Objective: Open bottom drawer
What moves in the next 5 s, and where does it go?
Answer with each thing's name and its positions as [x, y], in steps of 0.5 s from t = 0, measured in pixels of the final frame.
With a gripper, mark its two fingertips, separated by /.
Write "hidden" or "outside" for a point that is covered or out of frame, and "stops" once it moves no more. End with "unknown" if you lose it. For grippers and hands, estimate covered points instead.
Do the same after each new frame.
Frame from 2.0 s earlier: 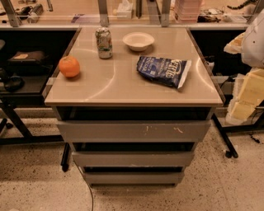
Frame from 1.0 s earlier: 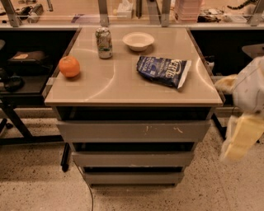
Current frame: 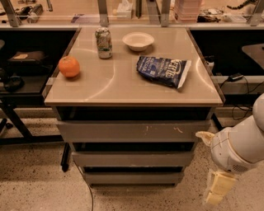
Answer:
white gripper with yellow fingers: [196, 134]/[208, 204] [195, 143]/[206, 207] [193, 149]/[202, 208] [191, 155]/[197, 208] [187, 159]/[192, 208] [182, 163]/[186, 209] [177, 167]/[181, 209] [175, 170]/[179, 209] [172, 173]/[176, 209] [169, 176]/[172, 209] [168, 176]/[170, 209]

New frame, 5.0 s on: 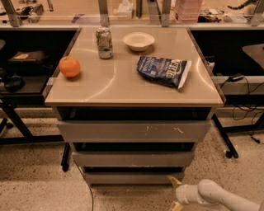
gray bottom drawer: [133, 176] [133, 176] [133, 176] [133, 176] [133, 176] [133, 177] [133, 179] stops
white gripper with yellow fingers: [168, 176]/[170, 209] [168, 170]/[166, 206] [167, 167]/[164, 200] [165, 167]/[162, 199] [164, 168]/[160, 193] [162, 171]/[159, 188] [161, 176]/[160, 188] [161, 177]/[160, 189] [161, 177]/[160, 189] [163, 176]/[162, 195] [168, 178]/[166, 202]

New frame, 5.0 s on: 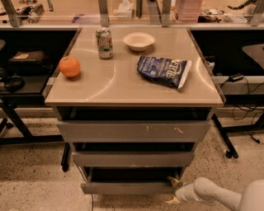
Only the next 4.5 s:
gray bottom drawer: [133, 181] [133, 184] [133, 187] [133, 189] [133, 188] [133, 187] [133, 188] [133, 193] stops
white gripper with yellow fingers: [168, 178]/[166, 202] [168, 183]/[166, 203] [168, 189]/[167, 204] [167, 193]/[167, 205] [168, 191]/[166, 206] [169, 188]/[167, 208] [171, 188]/[170, 209] [172, 202]/[172, 209] [172, 207]/[172, 209] [172, 207]/[172, 209]

